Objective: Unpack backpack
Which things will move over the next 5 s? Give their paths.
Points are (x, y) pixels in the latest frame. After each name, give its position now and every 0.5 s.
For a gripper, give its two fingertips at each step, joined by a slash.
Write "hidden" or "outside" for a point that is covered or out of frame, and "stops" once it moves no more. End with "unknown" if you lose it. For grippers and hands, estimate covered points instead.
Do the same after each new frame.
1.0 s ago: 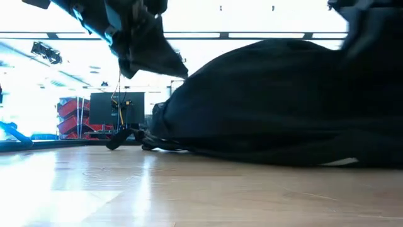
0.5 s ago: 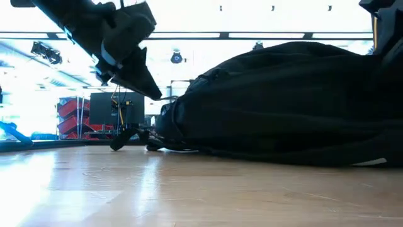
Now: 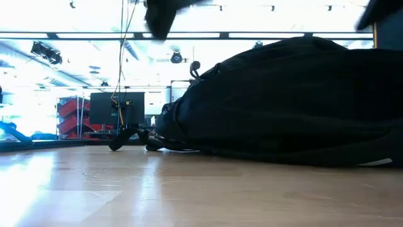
robot's left gripper: (216, 6)/outside outside outside (118, 51)/(118, 51) (124, 55)/(124, 55) stops
robot's right gripper: outside/(368, 42) outside outside (348, 6)/(348, 6) (321, 47)/(321, 47) (309, 44)/(309, 44) (307, 73)/(307, 73) stops

